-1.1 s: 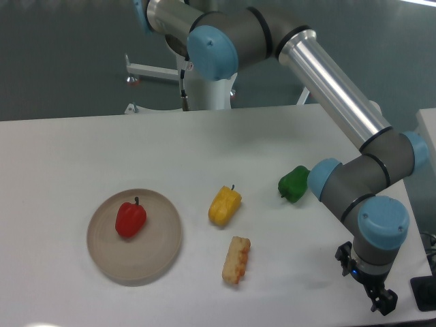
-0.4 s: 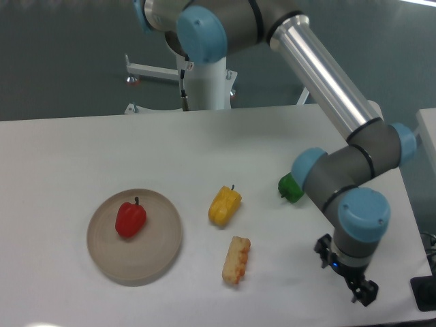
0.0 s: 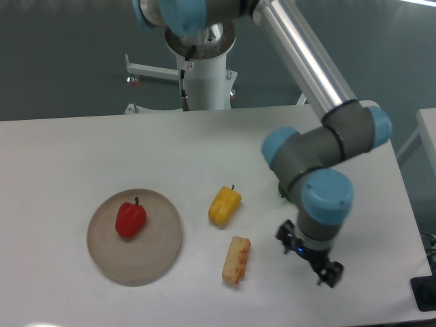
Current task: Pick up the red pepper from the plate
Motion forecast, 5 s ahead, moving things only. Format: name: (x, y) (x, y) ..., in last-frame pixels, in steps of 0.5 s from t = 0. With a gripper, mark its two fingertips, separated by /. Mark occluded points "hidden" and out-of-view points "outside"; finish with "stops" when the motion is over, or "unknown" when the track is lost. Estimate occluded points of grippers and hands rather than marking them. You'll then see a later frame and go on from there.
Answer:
red pepper: (130, 219) (130, 219) (130, 219) (130, 219) (130, 219) (130, 219) (130, 219) (130, 220) (130, 220) (145, 216) (173, 208)
gripper: (315, 277)/(283, 249) (254, 235)/(220, 213) (188, 204)/(152, 191) (161, 210)/(126, 197) (151, 219)/(117, 206) (149, 221)/(115, 207) (150, 220)/(116, 207) (148, 221)/(116, 208) (144, 220)/(120, 211) (140, 219)/(120, 211) (163, 212)/(144, 202)

